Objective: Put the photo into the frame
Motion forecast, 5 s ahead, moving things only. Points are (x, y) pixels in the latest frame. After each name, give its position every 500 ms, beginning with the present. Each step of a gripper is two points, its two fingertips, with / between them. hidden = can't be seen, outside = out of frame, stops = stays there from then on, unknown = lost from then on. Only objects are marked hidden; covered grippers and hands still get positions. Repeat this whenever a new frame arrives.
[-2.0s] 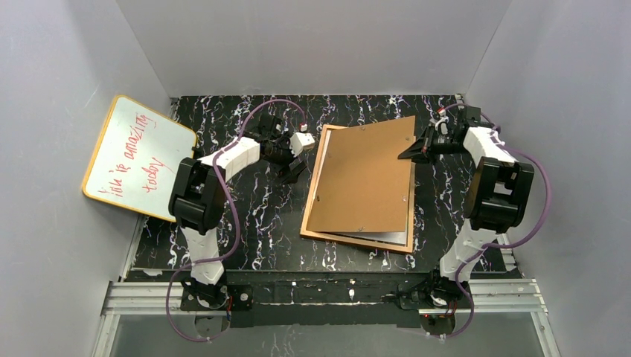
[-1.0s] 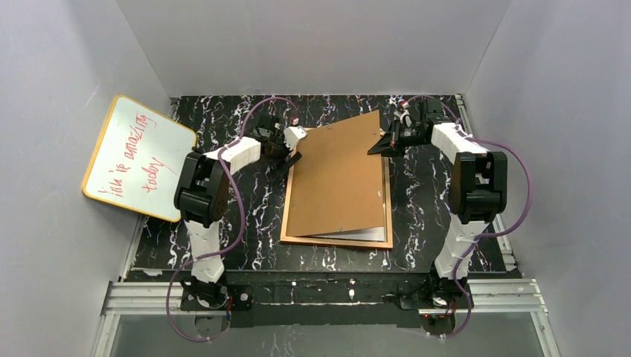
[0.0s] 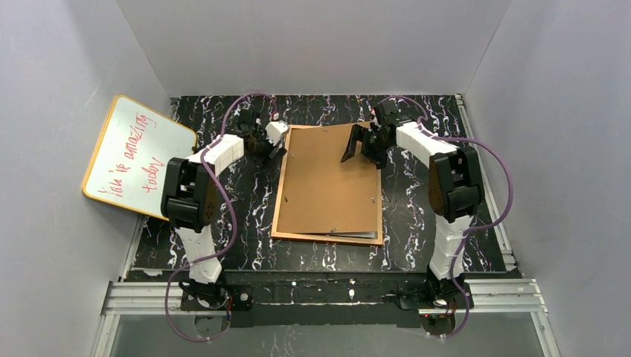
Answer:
left gripper: (268, 167)/(285, 150) (267, 166)/(282, 151) (268, 172)/(279, 160) (271, 181)/(278, 174) (270, 185)/(276, 179) (270, 186)/(276, 180) (270, 187)/(276, 181) (271, 190)/(276, 184) (272, 190)/(277, 184) (270, 185)/(275, 179) (271, 184)/(277, 178)
right gripper: (341, 162)/(375, 167) (350, 154)/(378, 161) (338, 153)/(359, 160) (312, 172)/(327, 175) (292, 194)/(305, 194) (284, 199)/(295, 198) (281, 199)/(290, 198) (279, 200)/(287, 199) (278, 200)/(284, 199) (283, 182)/(292, 182) (289, 166)/(300, 167)

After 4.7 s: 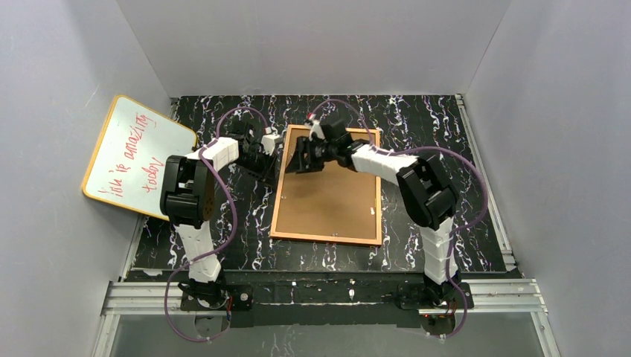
right gripper: (286, 172)/(297, 173) (291, 162)/(301, 163) (296, 153)/(305, 155) (293, 154)/(302, 156) (291, 154)/(299, 158) stops

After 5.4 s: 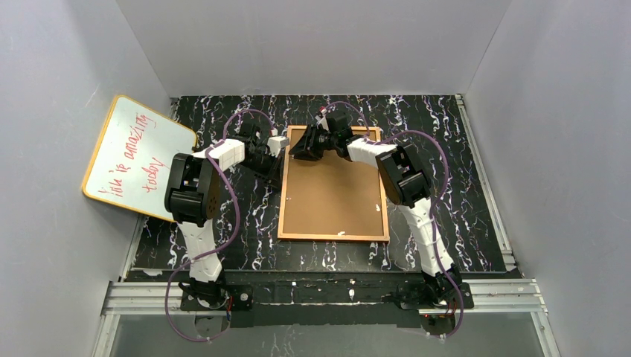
right gripper: (290, 154)/(296, 159) (288, 153)/(294, 158) (288, 153)/(293, 158) (287, 152)/(293, 158) (287, 152)/(293, 158) (287, 153)/(293, 158) (286, 153)/(292, 159) (284, 153)/(290, 159) (283, 152)/(289, 158) (315, 133)/(323, 145) (361, 123)/(376, 141)

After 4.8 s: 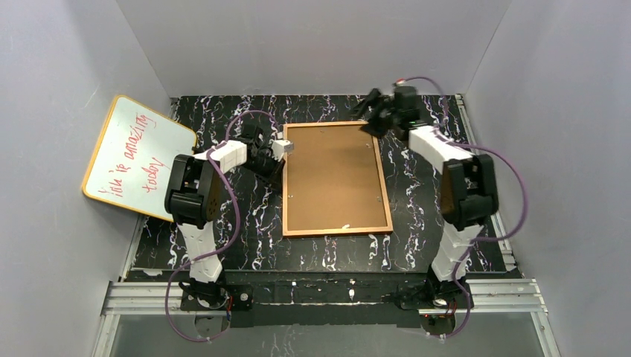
left gripper: (274, 184)/(283, 170) (288, 195)/(297, 176) (302, 227)/(318, 198) (268, 169)/(277, 157) (251, 159)/(260, 149) (251, 171)/(262, 159) (260, 191)/(270, 174) (263, 195)/(270, 184) (263, 194)/(268, 188) stops
right gripper: (352, 112)/(363, 129) (372, 135)/(392, 155) (322, 120)/(345, 134) (372, 131)/(393, 150) (376, 171)/(400, 191) (375, 176)/(400, 196) (385, 150)/(411, 171) (338, 157)/(359, 170) (288, 176)/(303, 183) (271, 182)/(285, 189) (270, 180)/(282, 186)

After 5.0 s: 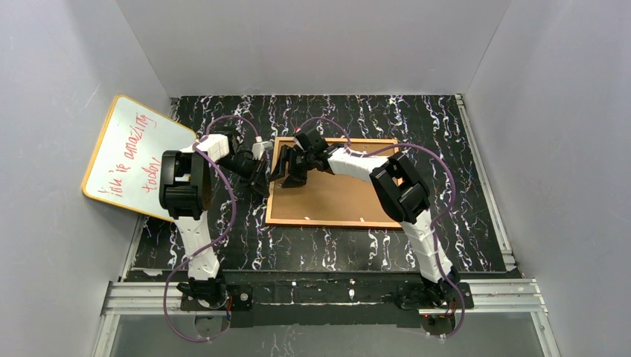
left gripper: (263, 195)/(268, 189) (263, 195)/(268, 189) (263, 195)/(268, 189) (263, 195)/(268, 189) (263, 195)/(268, 189) (261, 194)/(267, 186) (262, 195)/(270, 181) (273, 209)/(287, 187) (289, 228)/(307, 202) (266, 166)/(273, 158) (258, 174)/(267, 162)
right gripper: (270, 179)/(282, 186) (269, 178)/(280, 183) (269, 178)/(278, 183) (268, 178)/(277, 183) (268, 176)/(278, 182) (321, 147)/(335, 161) (384, 135)/(403, 157) (384, 145)/(406, 166) (363, 118)/(384, 137) (390, 133)/(412, 156) (376, 173)/(401, 196)

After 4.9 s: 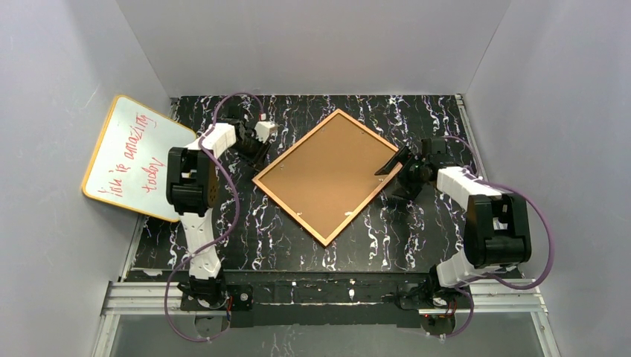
left gripper: (256, 172)/(265, 160) (268, 194)/(279, 178) (271, 189)/(277, 180) (272, 198)/(278, 189) (272, 200)/(278, 192) stops
right gripper: (376, 174)/(400, 196) (380, 165)/(405, 191) (377, 147)/(396, 163) (321, 171)/(338, 180) (295, 181)/(311, 188) (285, 186)/(300, 192) (281, 187)/(296, 194) (280, 187)/(294, 194) (280, 186)/(293, 194) stops

